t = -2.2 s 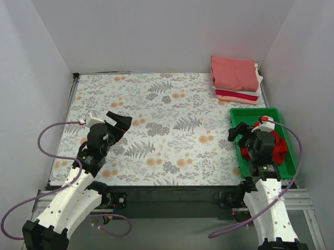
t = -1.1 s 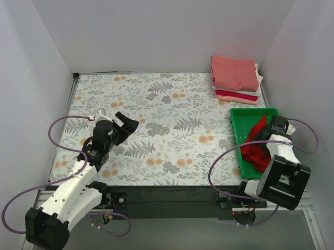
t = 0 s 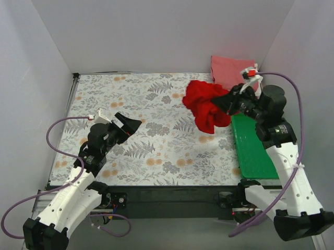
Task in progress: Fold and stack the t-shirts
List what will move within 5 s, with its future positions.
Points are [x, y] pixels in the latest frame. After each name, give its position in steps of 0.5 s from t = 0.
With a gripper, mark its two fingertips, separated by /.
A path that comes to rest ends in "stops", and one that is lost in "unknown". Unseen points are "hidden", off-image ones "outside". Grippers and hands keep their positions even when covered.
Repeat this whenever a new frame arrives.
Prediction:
red t-shirt: [207, 106] [169, 134] [161, 141] [161, 141] [160, 137] [160, 128] [161, 115] [158, 122] [160, 123] stops
robot's left gripper: [130, 130]/[141, 121] [127, 138]/[139, 127] [128, 158]/[139, 147] [133, 154]/[134, 153] [132, 152]/[133, 151] [121, 117]/[122, 116] [84, 93]/[85, 92] [58, 90]/[58, 89] [106, 84]/[107, 83] [110, 104]/[120, 93] [111, 117]/[122, 104]
robot's right gripper: [213, 98]/[214, 98] [205, 128]/[221, 126] [198, 132]/[213, 131] [194, 137]/[203, 137] [189, 136]/[189, 136] [205, 105]/[205, 105] [243, 80]/[243, 80] [251, 77]/[251, 77] [215, 80]/[215, 80] [200, 91]/[214, 89] [195, 106]/[210, 104]

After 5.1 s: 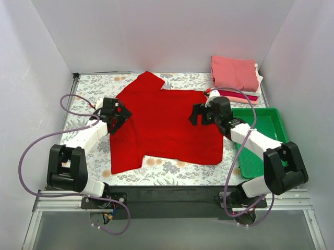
red t-shirt: [162, 125] [157, 128] [151, 132] [149, 133] [149, 133] [149, 132] [150, 132] [150, 132] [150, 132] [150, 125] [149, 117]
robot's left gripper: [117, 128]/[129, 115] [117, 140]/[127, 125] [98, 151]/[104, 134] [100, 143]/[106, 126] [112, 133]/[121, 118] [112, 131]/[121, 116] [111, 129]/[120, 114] [112, 124]/[123, 111] [114, 107]/[127, 97] [114, 100]/[127, 91] [110, 91]/[121, 82]
robot's right gripper: [189, 118]/[204, 115] [188, 138]/[202, 136] [180, 152]/[194, 149] [183, 136]/[199, 132] [185, 120]/[195, 117] [194, 116]/[194, 116] [211, 109]/[212, 109] [202, 106]/[218, 104] [191, 114]/[205, 112] [186, 99]/[200, 97] [184, 90]/[196, 87]

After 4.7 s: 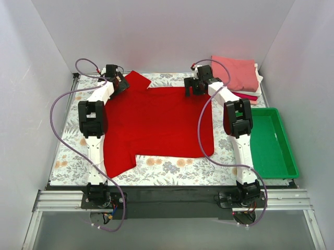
red t-shirt: [151, 121] [148, 114] [148, 114] [148, 114] [148, 114] [148, 114] [148, 113] [148, 113] [148, 113] [148, 111] [149, 108]
robot's left gripper: [113, 98]/[126, 89] [110, 91]/[122, 81] [104, 94]/[116, 81] [112, 151]/[124, 136] [107, 171]/[116, 153] [106, 171]/[111, 160] [107, 160]/[108, 159] [110, 157]/[110, 157] [112, 154]/[112, 153] [112, 146]/[113, 145] [115, 128]/[115, 127]
robot's right gripper: [185, 96]/[199, 94] [184, 90]/[196, 87] [194, 80]/[209, 76] [202, 131]/[217, 131] [205, 131]/[220, 133] [205, 132]/[221, 133] [208, 134]/[223, 136] [199, 149]/[210, 151] [202, 146]/[208, 147] [204, 146]/[204, 146] [201, 130]/[201, 130]

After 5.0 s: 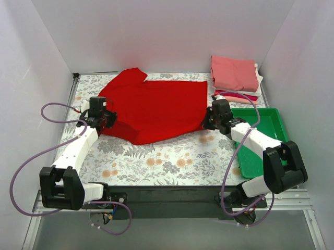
red t-shirt: [149, 108] [150, 103] [150, 102] [150, 101] [150, 101] [150, 101] [149, 104] [148, 132] [147, 139] stops
robot's left gripper: [115, 118]/[116, 117] [114, 102]/[114, 101] [112, 95]/[113, 95] [111, 91]/[112, 90] [107, 91]/[117, 78] [111, 104]/[121, 91] [110, 119]/[119, 105] [105, 158]/[110, 141] [99, 144]/[105, 126] [102, 103]/[113, 90] [106, 100]/[114, 95]
robot's right gripper: [202, 124]/[202, 124] [203, 113]/[203, 113] [203, 109]/[203, 109] [202, 107]/[202, 107] [197, 101]/[210, 103] [184, 109]/[197, 110] [186, 119]/[199, 119] [192, 142]/[206, 141] [196, 139]/[211, 139] [201, 134]/[217, 133] [202, 137]/[218, 137]

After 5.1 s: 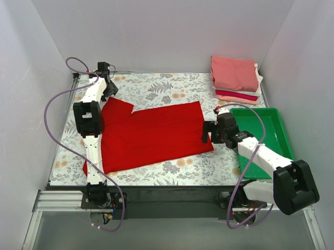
red t-shirt: [147, 139] [147, 139] [147, 139] [147, 139] [147, 139] [147, 139] [147, 139] [148, 141] [149, 145] stops
robot's left gripper: [106, 101]/[114, 96] [112, 104]/[114, 102] [111, 103]/[111, 103] [109, 102]/[110, 102] [108, 100]/[108, 100] [108, 105]/[109, 104] [106, 108]/[107, 107] [105, 121]/[106, 120] [100, 136]/[101, 135] [100, 150]/[101, 149] [98, 160]/[103, 144]
robot's right gripper: [202, 138]/[218, 137] [203, 138]/[219, 138] [201, 128]/[217, 128] [192, 101]/[207, 101] [193, 101]/[201, 100] [196, 101]/[197, 101] [197, 104]/[197, 104] [200, 107]/[200, 107] [202, 108]/[202, 108] [203, 112]/[203, 112] [205, 117]/[218, 117]

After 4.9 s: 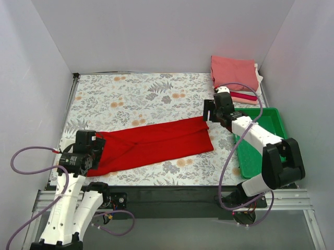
red t-shirt: [149, 146] [148, 147] [152, 144] [163, 136] [171, 131] [172, 131] [172, 131] [172, 131] [170, 133] stops
robot's left gripper: [98, 159]/[103, 143] [111, 152]/[119, 136] [114, 156]/[122, 141] [136, 110]/[145, 99] [164, 96]/[174, 86] [159, 99]/[173, 92] [164, 97]/[179, 96] [163, 103]/[172, 103] [157, 104]/[166, 105] [148, 106]/[157, 105] [139, 119]/[154, 116]
robot's right gripper: [205, 116]/[219, 116] [182, 124]/[196, 121] [183, 130]/[197, 128] [182, 160]/[195, 156] [172, 187]/[182, 177] [181, 155]/[196, 151] [194, 152]/[210, 151] [197, 152]/[213, 152] stops

